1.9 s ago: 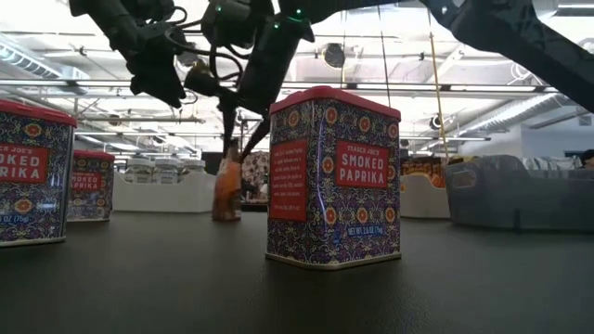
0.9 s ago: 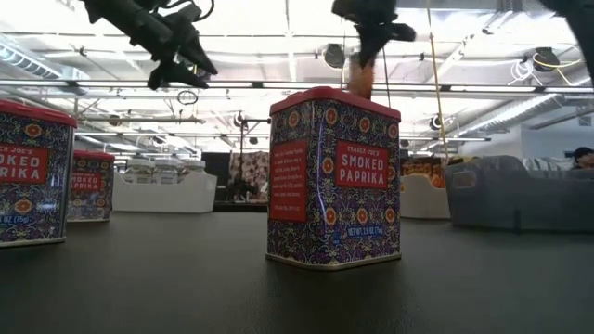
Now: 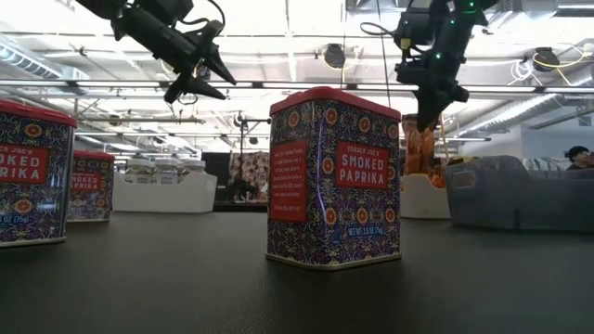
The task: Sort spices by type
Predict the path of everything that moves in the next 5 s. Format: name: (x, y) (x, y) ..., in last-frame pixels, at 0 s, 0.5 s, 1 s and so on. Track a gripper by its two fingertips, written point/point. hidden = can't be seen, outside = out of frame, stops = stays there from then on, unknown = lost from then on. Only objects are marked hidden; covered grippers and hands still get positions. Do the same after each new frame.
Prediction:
orange spice bottle: (418, 145) (422, 164) (424, 175) (426, 186) stops
left gripper: (225, 98)/(236, 83) (228, 96)/(238, 80) (229, 95)/(238, 79) (229, 95)/(239, 79) (236, 81)/(239, 62) (237, 66)/(236, 43) (239, 67)/(241, 43) (245, 60)/(248, 36) (252, 51)/(256, 25) stops
right gripper: (420, 133)/(426, 129) (425, 153)/(432, 149) (427, 164)/(433, 160) (429, 174)/(439, 169) (425, 138)/(436, 140) (437, 44)/(456, 61) outside outside outside outside outside

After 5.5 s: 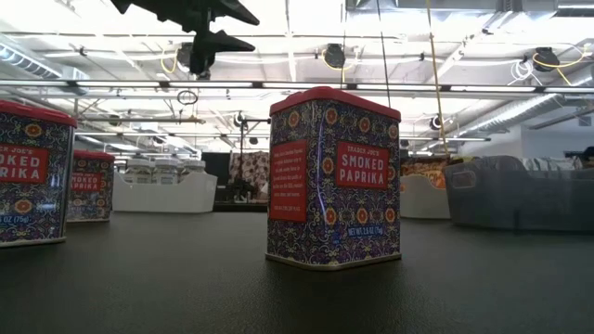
orange spice bottle: hidden (520, 76) (452, 92) (466, 110) (476, 138) (468, 158) (453, 178) (446, 183) (448, 184) (455, 183) (458, 183)
left gripper: (255, 49)/(259, 23) (252, 62)/(253, 43) (257, 78)/(257, 60) (249, 81)/(254, 65) (247, 76)/(253, 61) (244, 71)/(248, 57) (242, 73)/(248, 60) (243, 80)/(251, 70) (252, 77)/(257, 66) (247, 67)/(252, 52) (240, 85)/(248, 72)
right gripper: outside (524, 45)/(543, 45) (455, 73)/(468, 70) (465, 95)/(474, 91) (476, 124)/(484, 119) (468, 137)/(475, 133) (453, 153)/(459, 149) (443, 155)/(449, 151) (445, 159)/(451, 154) (452, 161)/(459, 156) (455, 162)/(463, 158)

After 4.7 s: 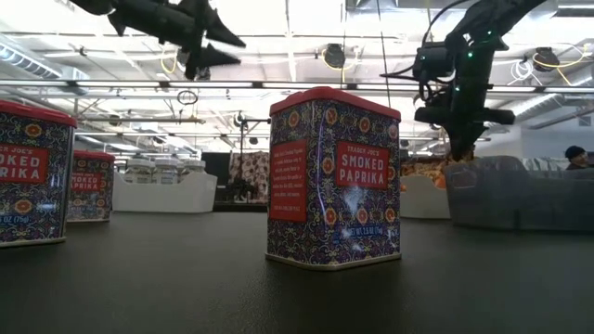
left gripper: (241, 62)/(246, 45) (238, 89)/(245, 76) (235, 104)/(243, 93) (233, 125)/(243, 115) (227, 132)/(238, 123) (231, 118)/(239, 109) (236, 111)/(244, 101) (238, 109)/(247, 99) (240, 108)/(248, 97) (240, 107)/(249, 94) (240, 105)/(249, 92)
right gripper: (456, 161)/(463, 157) (454, 162)/(463, 160) (428, 138)/(438, 141) (385, 97)/(395, 105) (342, 106)/(352, 115) (312, 143)/(326, 150) (301, 166)/(322, 170) (301, 174)/(324, 176) (301, 178)/(326, 180) (301, 182)/(326, 184) (301, 186)/(326, 188)

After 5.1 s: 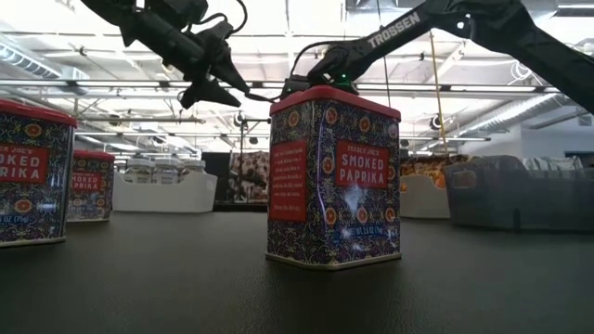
smoked paprika tin: hidden hidden hidden (424, 60) (493, 122) (495, 173) (487, 189) stops
left gripper: (240, 105)/(250, 91) (234, 87)/(241, 74) (231, 77)/(235, 63) (233, 75)/(236, 60) (239, 74)/(243, 58) (242, 71)/(247, 54) (239, 79)/(243, 63) (239, 84)/(243, 68) (233, 91)/(236, 77) (231, 89)/(233, 74) (232, 82)/(231, 66)
right gripper: (301, 187)/(326, 189) (304, 139)/(330, 143) (331, 72)/(360, 73) (406, 56)/(438, 50) (469, 118)/(503, 111) (469, 162)/(506, 159) (461, 173)/(500, 172) (457, 173)/(506, 173) (437, 110)/(483, 118) outside outside

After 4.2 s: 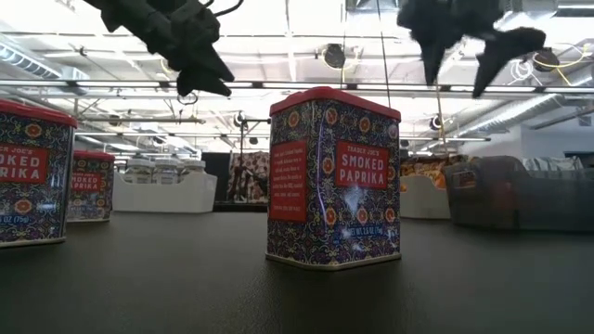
smoked paprika tin: hidden hidden hidden hidden hidden hidden hidden (520, 96) (522, 138) (523, 176) (516, 185)
left gripper: (230, 94)/(234, 80) (231, 87)/(232, 72) (233, 80)/(230, 64) (235, 74)/(232, 57) (238, 70)/(235, 53) (238, 70)/(236, 52) (239, 70)/(237, 51) (240, 69)/(238, 50) (241, 66)/(239, 46) (243, 63)/(242, 42) (246, 60)/(246, 39)
right gripper: (430, 85)/(474, 97) outside outside outside outside outside outside (502, 96)/(543, 87) (504, 138)/(540, 130) (506, 174)/(537, 166) (498, 178)/(529, 171)

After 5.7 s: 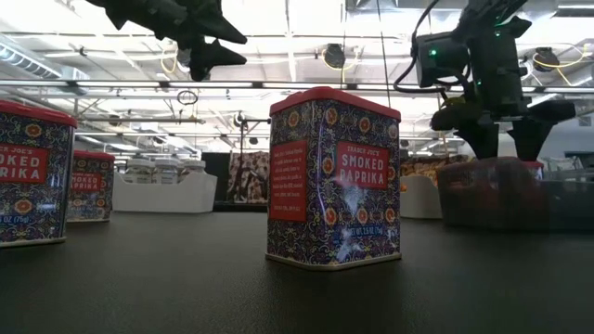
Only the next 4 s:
left gripper: (247, 61)/(247, 41) (247, 62)/(247, 43) (247, 63)/(247, 44) (247, 63)/(247, 44) (247, 63)/(247, 44) (211, 71)/(213, 50) (167, 81)/(170, 58) (150, 77)/(152, 57) (144, 70)/(140, 50)
right gripper: (490, 176)/(525, 173) (473, 153)/(508, 152) (538, 143)/(554, 140) (540, 163)/(547, 162) (529, 158)/(536, 157) (472, 117)/(479, 115) (403, 66)/(410, 63) (341, 37)/(347, 34) (245, 30)/(253, 28)

